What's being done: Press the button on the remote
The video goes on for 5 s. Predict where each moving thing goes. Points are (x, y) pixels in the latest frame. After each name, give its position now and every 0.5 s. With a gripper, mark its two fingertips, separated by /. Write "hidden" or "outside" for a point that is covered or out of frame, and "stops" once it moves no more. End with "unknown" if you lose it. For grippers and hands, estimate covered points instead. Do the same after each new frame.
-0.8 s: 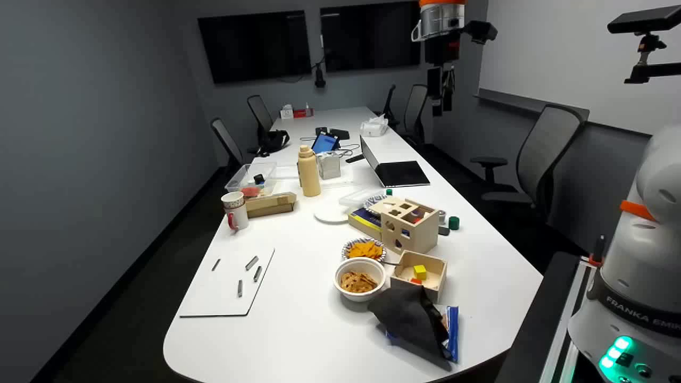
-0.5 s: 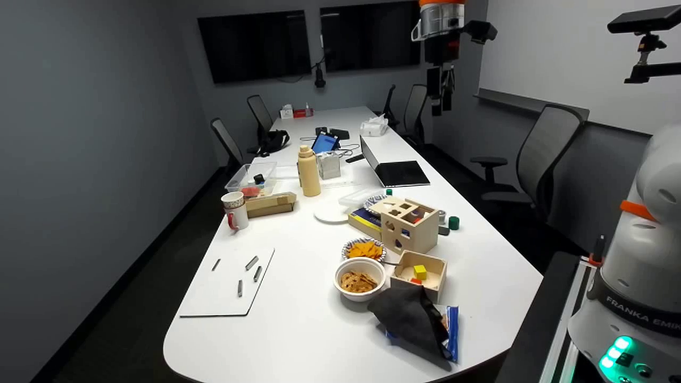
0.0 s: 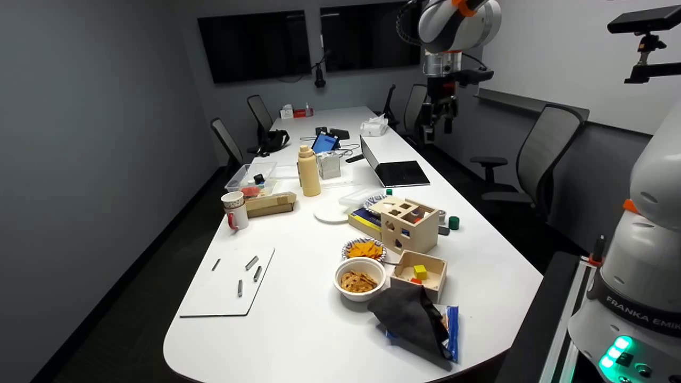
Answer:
gripper: (448, 134)/(432, 141) (454, 161)/(436, 167) (445, 181)/(431, 183) (434, 191)/(432, 192) (430, 196)/(430, 196) (431, 198)/(431, 198) (435, 205)/(435, 205) (433, 214)/(433, 214) (428, 222)/(428, 222) stops

